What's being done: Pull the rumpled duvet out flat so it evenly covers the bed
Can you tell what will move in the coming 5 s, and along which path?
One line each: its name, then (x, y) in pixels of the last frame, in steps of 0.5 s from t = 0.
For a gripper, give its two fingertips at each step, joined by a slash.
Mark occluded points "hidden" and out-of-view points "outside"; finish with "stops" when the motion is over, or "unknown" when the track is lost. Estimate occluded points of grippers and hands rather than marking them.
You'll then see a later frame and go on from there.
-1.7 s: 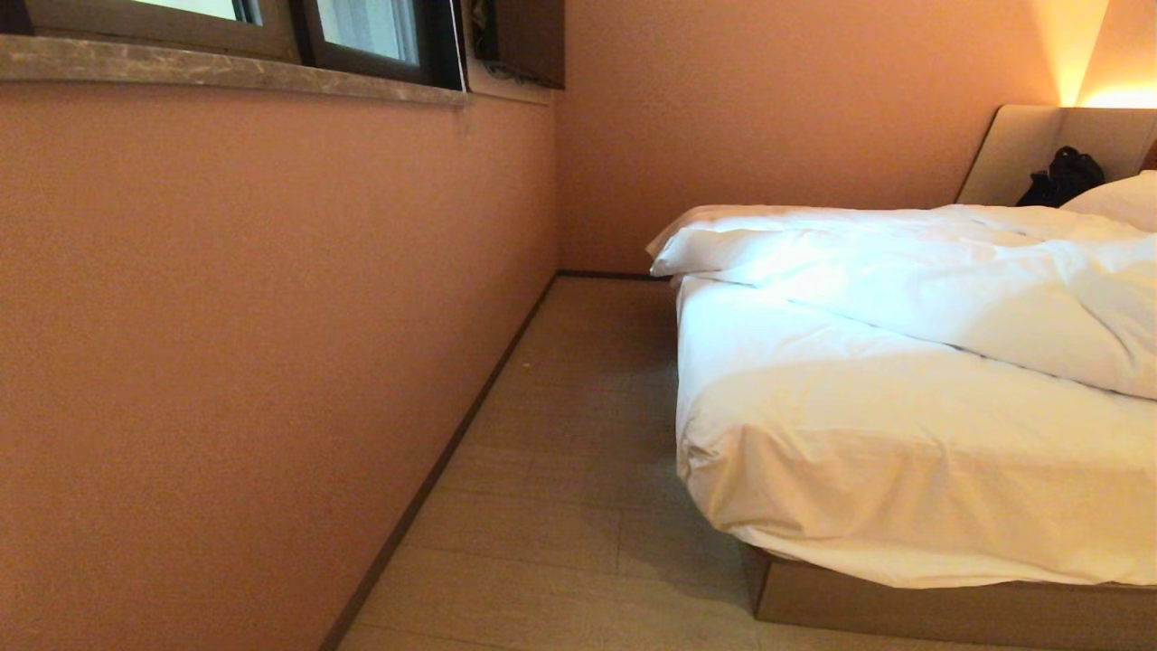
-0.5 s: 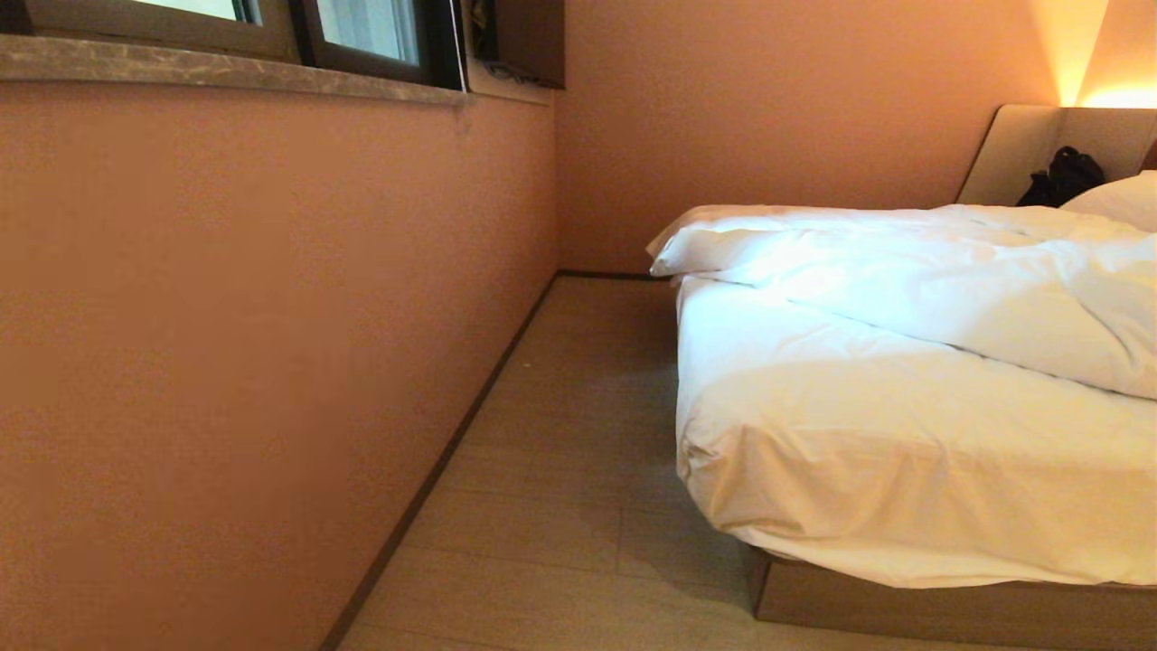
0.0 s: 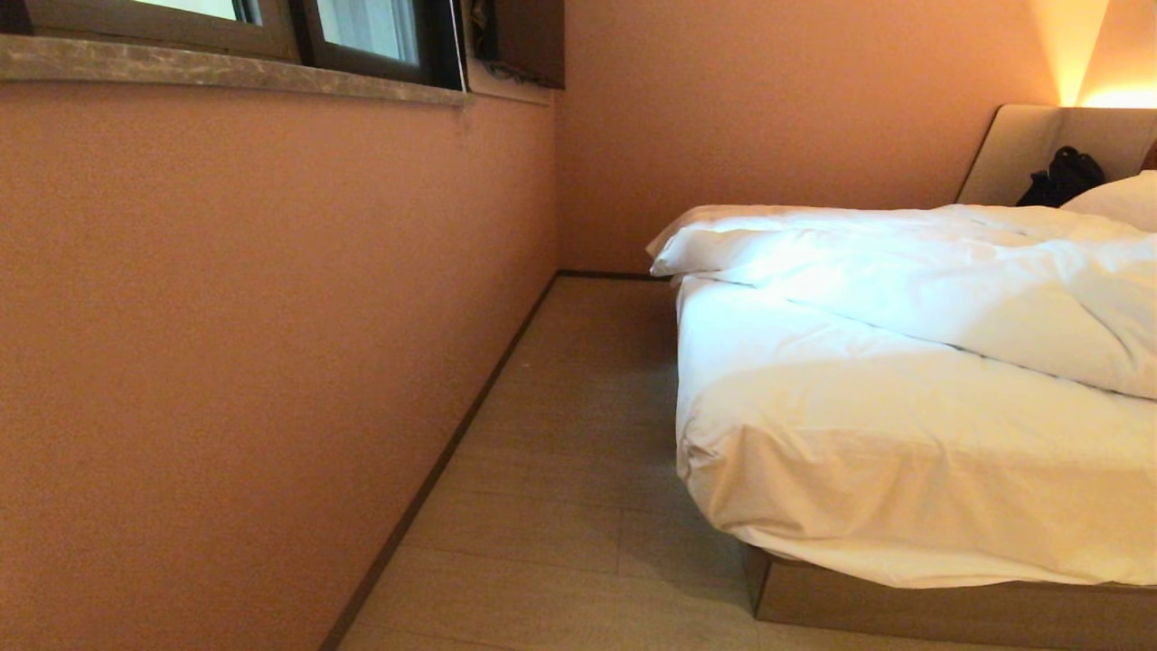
white duvet: (967, 284) (967, 284) (967, 287) (967, 291) (967, 294) (967, 295) (967, 295) (962, 301) (955, 308) (943, 315) (927, 322)

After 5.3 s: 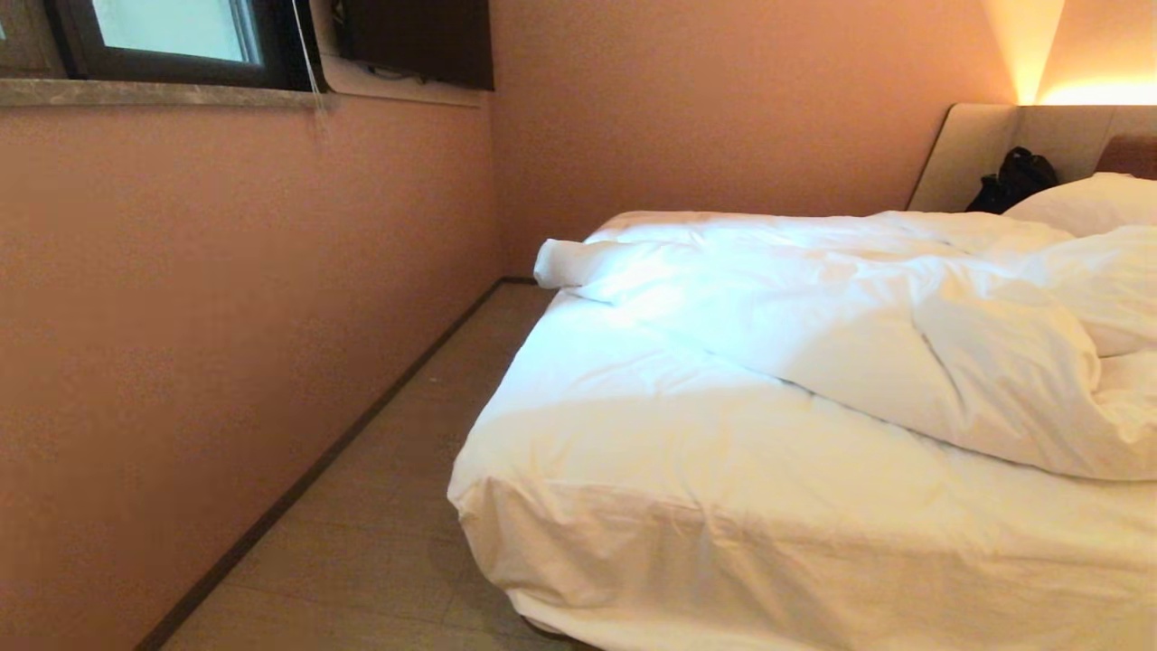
white duvet: (917, 325) (897, 329) (877, 331) (839, 330) (803, 328) (768, 327) (736, 323) (710, 317) (683, 312) (673, 309) (651, 309)

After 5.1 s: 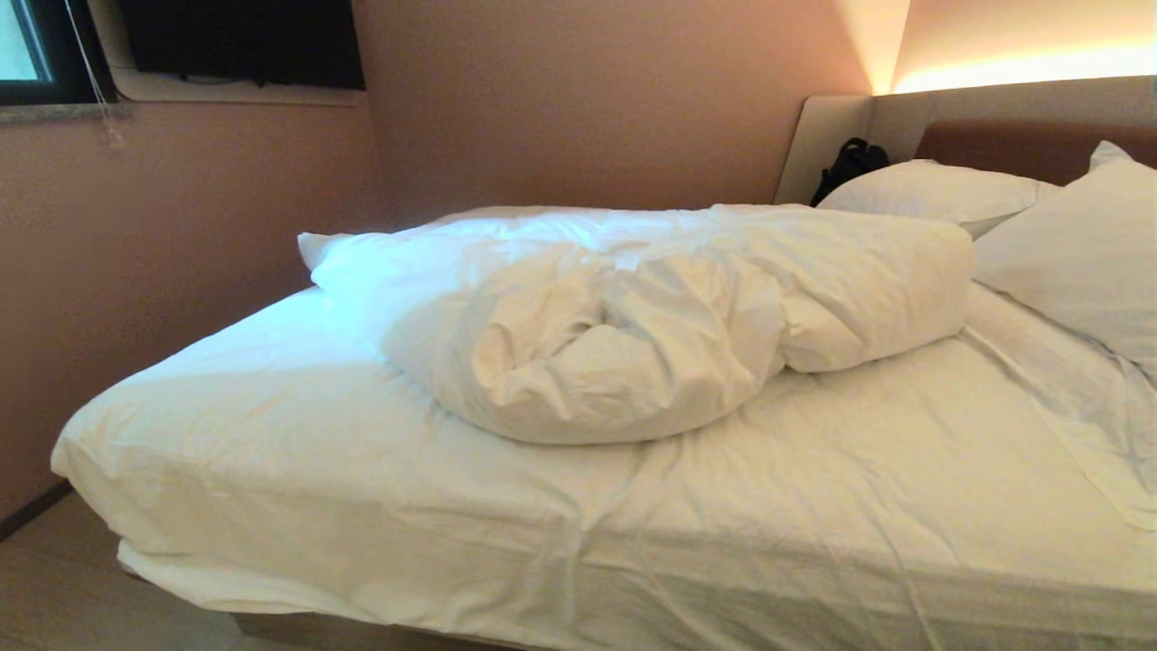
white duvet: (647, 309) (612, 309) (607, 309) stops

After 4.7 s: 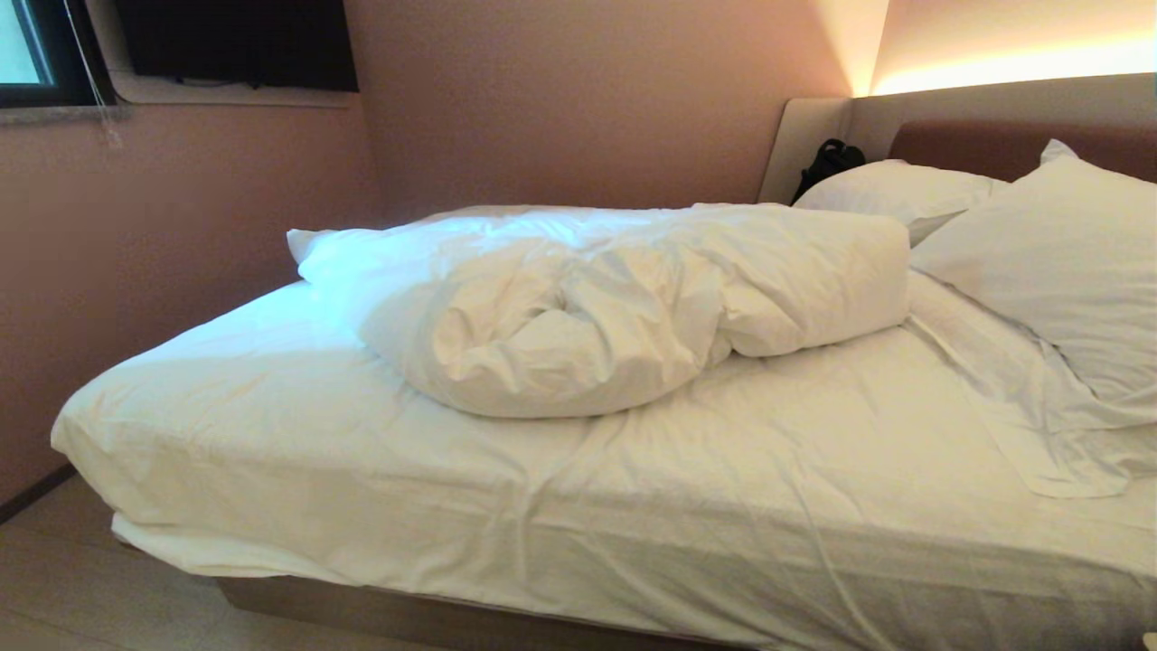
robot's right gripper: outside outside outside outside outside outside outside outside (1108, 217)/(1108, 218) (939, 180)/(939, 181) (810, 208)/(811, 208)

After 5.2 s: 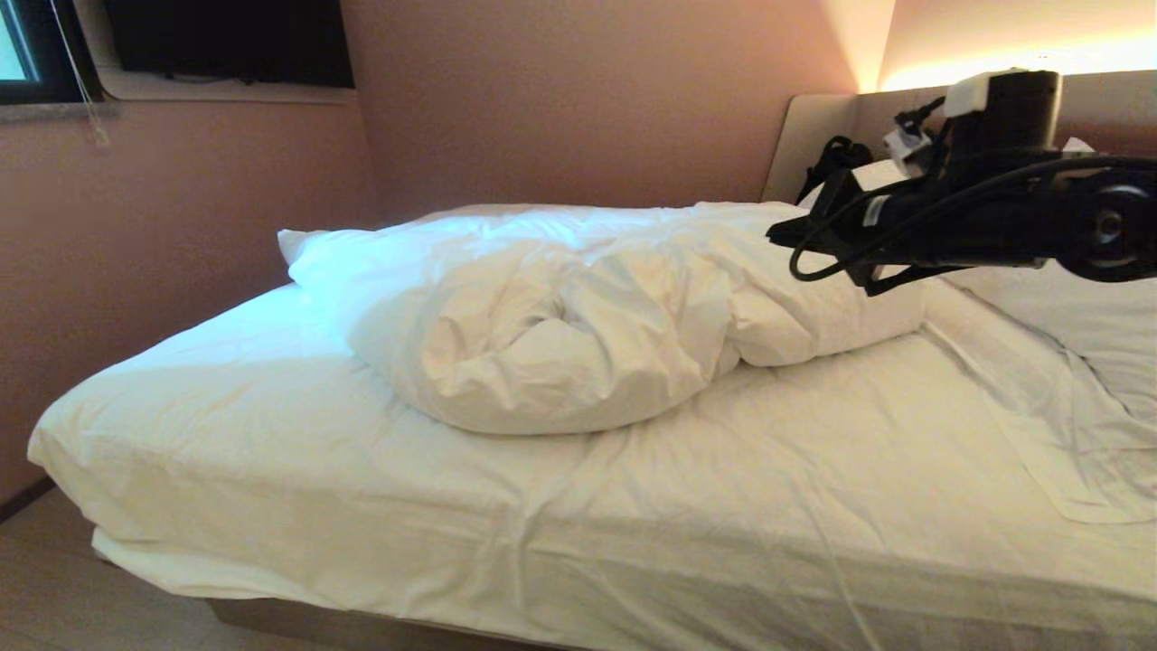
robot's right gripper: (770, 226)/(770, 226) (703, 252)/(703, 252) (670, 303)/(670, 303) (654, 309)/(669, 317) (639, 305)/(679, 324) (614, 337)/(665, 355) (606, 358)/(651, 370) (629, 356)/(629, 356) (642, 325)/(642, 325) (665, 342)/(665, 342) (674, 429)/(675, 429)

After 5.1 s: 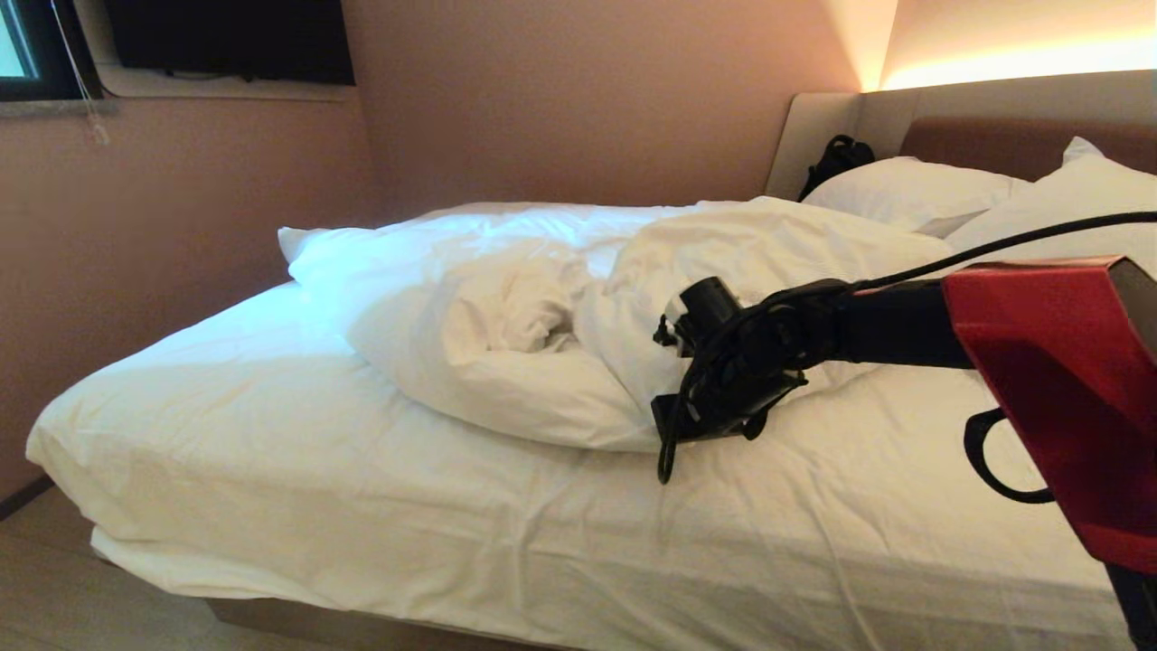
robot's right gripper: (674, 436)/(675, 436) (661, 456)/(668, 455) (636, 452)/(678, 445) (637, 410)/(698, 404) (634, 377)/(702, 373) (628, 349)/(695, 348) (635, 320)/(702, 322) (623, 339)/(685, 342) (624, 343)/(669, 346) (651, 333)/(651, 333) (667, 304)/(667, 304)

